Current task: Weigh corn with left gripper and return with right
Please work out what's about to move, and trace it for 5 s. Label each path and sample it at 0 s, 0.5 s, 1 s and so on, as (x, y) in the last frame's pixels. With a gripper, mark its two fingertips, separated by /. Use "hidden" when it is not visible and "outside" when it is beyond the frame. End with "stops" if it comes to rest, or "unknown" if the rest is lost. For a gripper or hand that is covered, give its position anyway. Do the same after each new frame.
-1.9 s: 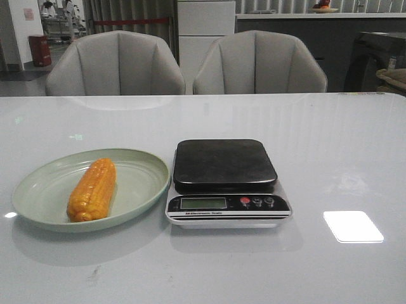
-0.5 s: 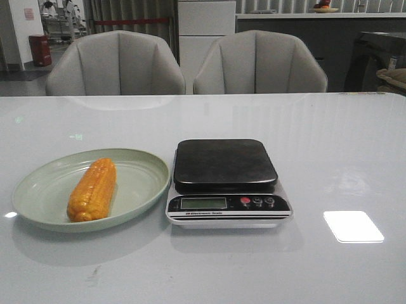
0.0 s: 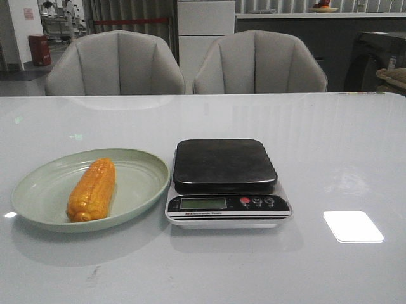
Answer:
orange corn cob: (92, 190) (92, 190) (92, 190) (109, 164) (177, 124) (220, 144) (220, 151) stops
robot's left gripper: outside outside/(13, 91) (66, 179)/(110, 183) (96, 197)/(118, 198) (176, 125)/(197, 123) (217, 153)/(251, 150) (179, 111)/(218, 104) (18, 65)/(65, 55) outside outside outside

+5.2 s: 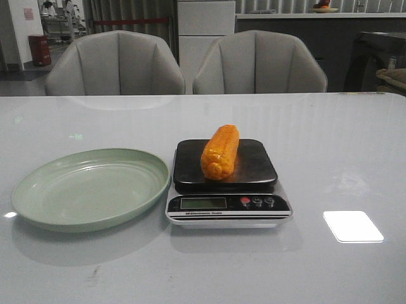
orange corn cob: (220, 152) (220, 152) (220, 152) (220, 152) (215, 147) (187, 123) (141, 130) (94, 171) (87, 188) (84, 191) (85, 191)
robot's right gripper: outside outside (349, 31)/(403, 39) (231, 75)/(279, 83) (205, 145)/(250, 150) (206, 163)/(239, 167) (108, 131)/(144, 140) (64, 193)/(110, 202) (101, 135)/(152, 143) (215, 8)/(264, 18) (302, 6)/(357, 19)

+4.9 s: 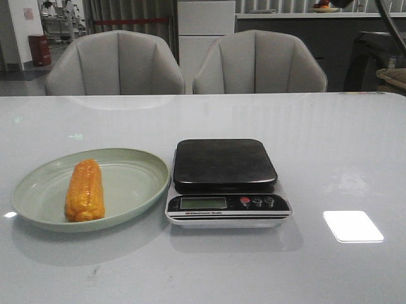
robot's right gripper: (284, 1)/(338, 14) outside outside outside outside outside outside outside outside outside outside

